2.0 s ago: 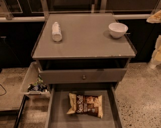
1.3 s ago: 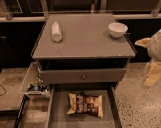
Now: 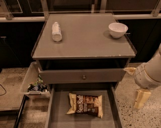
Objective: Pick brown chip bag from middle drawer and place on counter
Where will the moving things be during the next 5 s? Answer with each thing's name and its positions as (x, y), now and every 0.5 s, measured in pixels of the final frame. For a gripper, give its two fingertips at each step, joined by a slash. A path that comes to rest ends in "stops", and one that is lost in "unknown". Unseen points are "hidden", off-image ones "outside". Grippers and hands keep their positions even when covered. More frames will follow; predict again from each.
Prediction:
robot gripper: (124, 70)/(135, 109) (113, 82)/(123, 118) (106, 89)/(114, 122) (101, 93)/(107, 123) (99, 94)/(104, 123) (99, 97)/(103, 126) (96, 98)/(98, 127) (93, 99)/(94, 127) (90, 98)/(90, 126) (88, 97)/(88, 124) (89, 95)/(89, 122)

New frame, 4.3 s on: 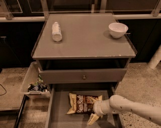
brown chip bag: (85, 105) (85, 105) (85, 105) (85, 105) (85, 105) (85, 105) (85, 105) (85, 105) (88, 105) (94, 104) (96, 102)
robot gripper: (88, 97)/(88, 125) (88, 96)/(89, 122) (91, 95)/(91, 120) (90, 97)/(90, 118) (90, 99)/(89, 115) (90, 99)/(88, 113) (89, 100)/(88, 112) (90, 100)/(89, 111) (93, 98)/(94, 108) (100, 97)/(102, 107) (103, 93)/(106, 104)

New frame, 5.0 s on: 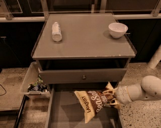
brown chip bag: (96, 102) (95, 101) (94, 98) (94, 84) (97, 71) (100, 64) (100, 63) (97, 50) (94, 41) (92, 36) (91, 34)
robot gripper: (103, 93)/(106, 104) (102, 92)/(106, 103) (101, 88)/(105, 100) (102, 74)/(105, 86) (106, 60)/(109, 73) (110, 51)/(112, 66) (112, 50)/(113, 65) (109, 39)/(109, 54) (106, 31)/(104, 45) (103, 27)/(100, 40) (101, 27)/(98, 39)

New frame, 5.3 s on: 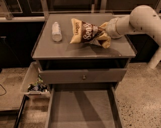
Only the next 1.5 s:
robot gripper: (100, 27)/(96, 39) (99, 26)/(95, 38) (99, 25)/(95, 38) (99, 23)/(95, 39)

